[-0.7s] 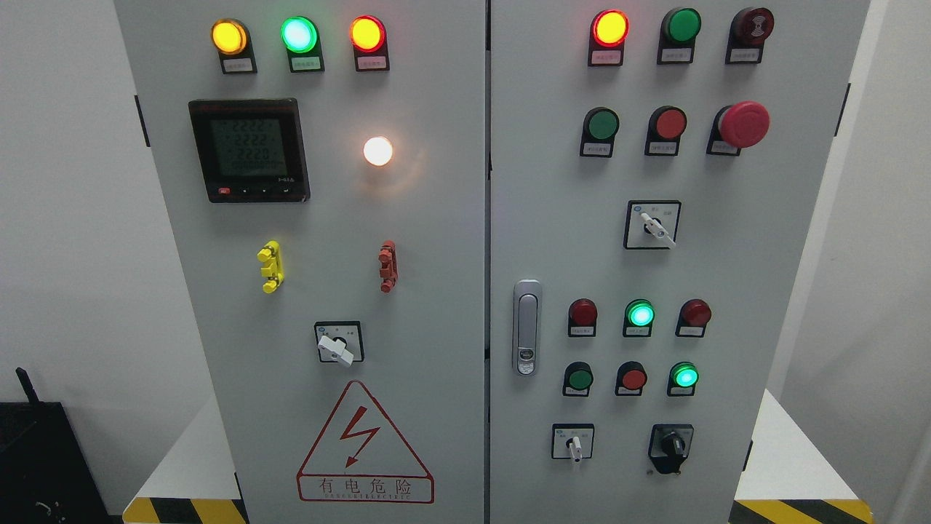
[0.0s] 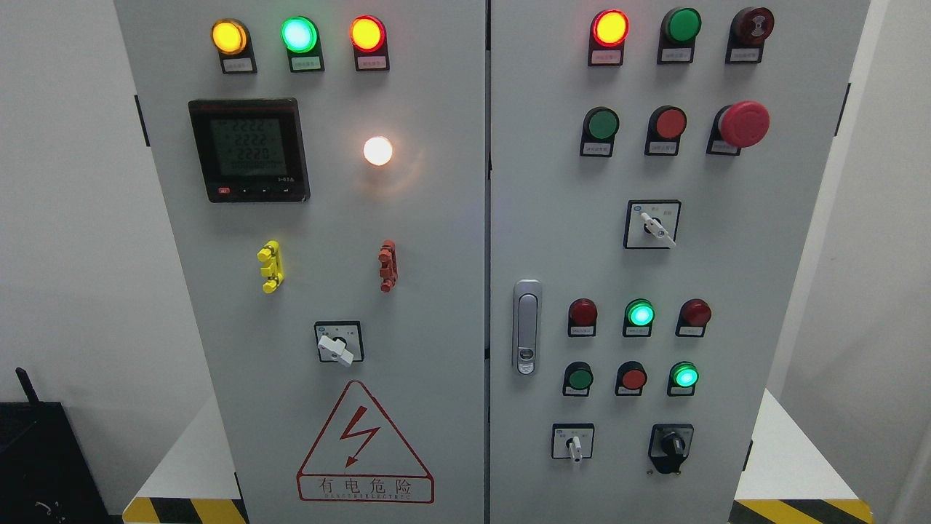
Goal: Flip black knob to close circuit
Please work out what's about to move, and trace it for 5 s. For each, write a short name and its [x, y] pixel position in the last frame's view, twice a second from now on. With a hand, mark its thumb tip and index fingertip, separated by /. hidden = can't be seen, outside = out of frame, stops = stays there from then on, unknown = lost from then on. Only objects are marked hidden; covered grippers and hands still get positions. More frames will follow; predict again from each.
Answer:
right robot hand: outside outside outside outside outside outside outside [681, 523]/[742, 502] [673, 514]/[735, 492] [664, 504]/[729, 482] [664, 493]/[728, 472]

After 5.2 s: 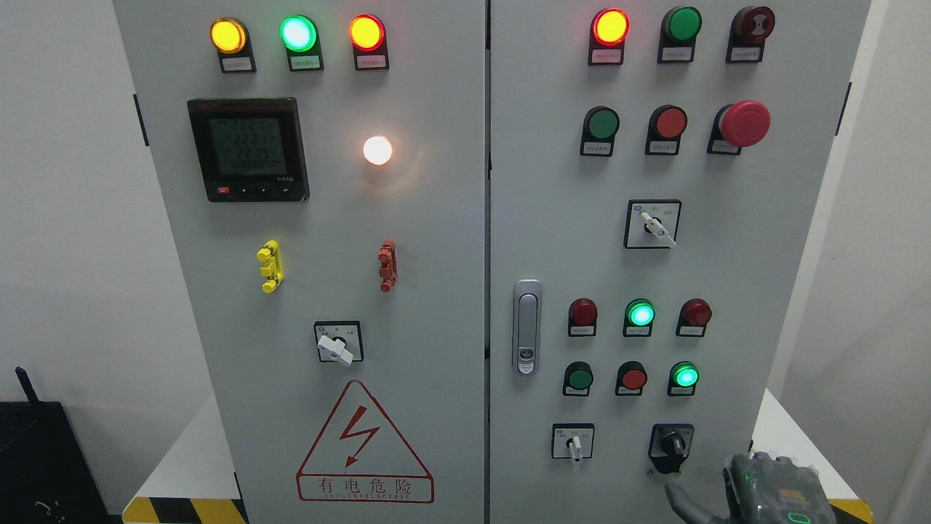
right robot hand: [669, 486]/[733, 467] [668, 483]/[732, 467] [656, 475]/[723, 461] [656, 470]/[721, 456] [657, 465]/[721, 452] [661, 465]/[725, 452] [665, 466]/[730, 454] [677, 467]/[741, 454] [680, 468]/[742, 455] [672, 476]/[733, 468] [663, 491]/[711, 488]

